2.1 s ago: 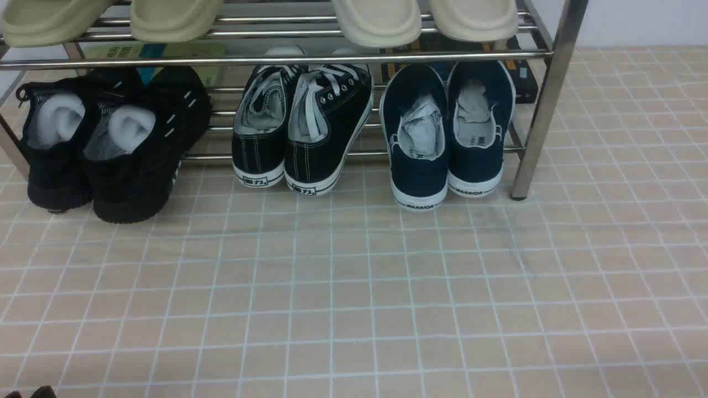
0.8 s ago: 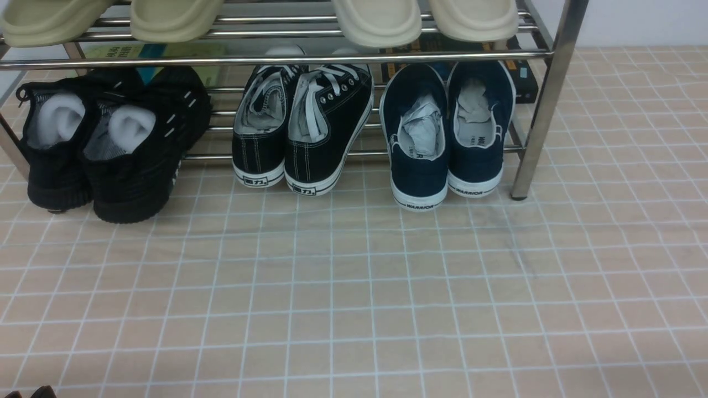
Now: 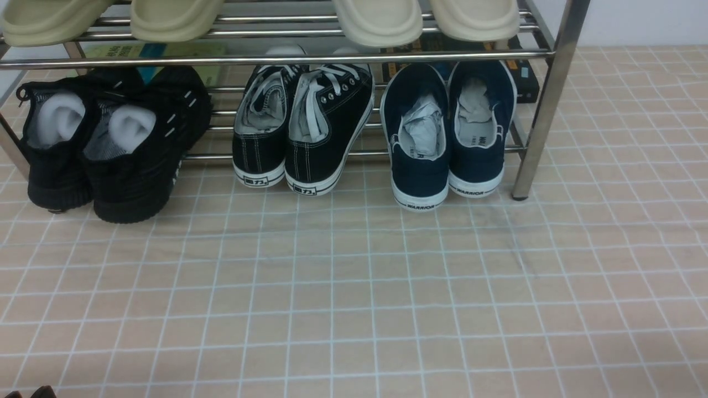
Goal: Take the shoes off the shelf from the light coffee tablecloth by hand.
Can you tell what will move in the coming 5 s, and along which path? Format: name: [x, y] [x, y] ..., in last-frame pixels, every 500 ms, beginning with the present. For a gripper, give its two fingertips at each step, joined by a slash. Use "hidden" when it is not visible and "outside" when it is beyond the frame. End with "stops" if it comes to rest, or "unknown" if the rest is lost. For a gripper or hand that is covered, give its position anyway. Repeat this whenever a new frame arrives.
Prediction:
navy slip-on shoe: [416, 135] [416, 135] [416, 135] [416, 135] [416, 135] [416, 137] [413, 135] [459, 184] [504, 281] [449, 283] [422, 264]
robot's right gripper: outside outside [519, 274]/[521, 274] [423, 165]/[427, 164] [390, 146]/[418, 136] [390, 148]/[400, 144] [398, 129]/[401, 128] [441, 93]/[445, 92] [502, 238]/[506, 235] [421, 266]/[426, 265] [397, 245]/[401, 244]

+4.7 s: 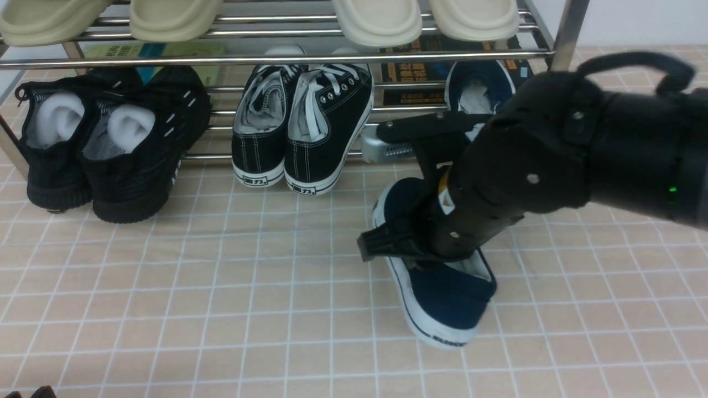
navy slip-on shoe: [433, 262] [415, 265] [398, 269] stops
navy slip-on shoe: [479, 126] [479, 126] [479, 126] [479, 126] [479, 126] [479, 126] [479, 128] [483, 137] [493, 174] [502, 231] [473, 223]
robot's right gripper: [409, 256]/[414, 255] [396, 243]/[401, 242] [356, 245]/[384, 240] [439, 173]/[441, 172] [472, 141]/[489, 139] [426, 136]/[457, 129] [442, 143]/[473, 138] [448, 147]/[456, 146] [472, 166]/[475, 165] [475, 246]/[478, 244] [450, 236]/[453, 235]

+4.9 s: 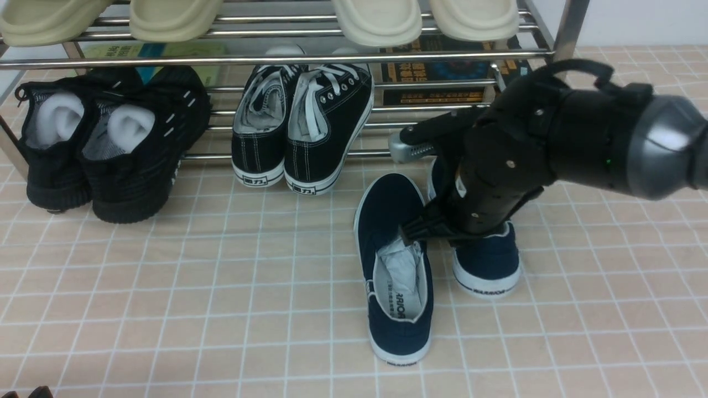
navy slip-on shoe: [473, 221] [469, 230] [464, 240] stops
robot's right gripper: [451, 237]/[454, 236] [426, 256]/[452, 248] [526, 180]/[531, 178] outside [701, 304]/[702, 303] [689, 322]/[690, 321] outside outside outside outside outside

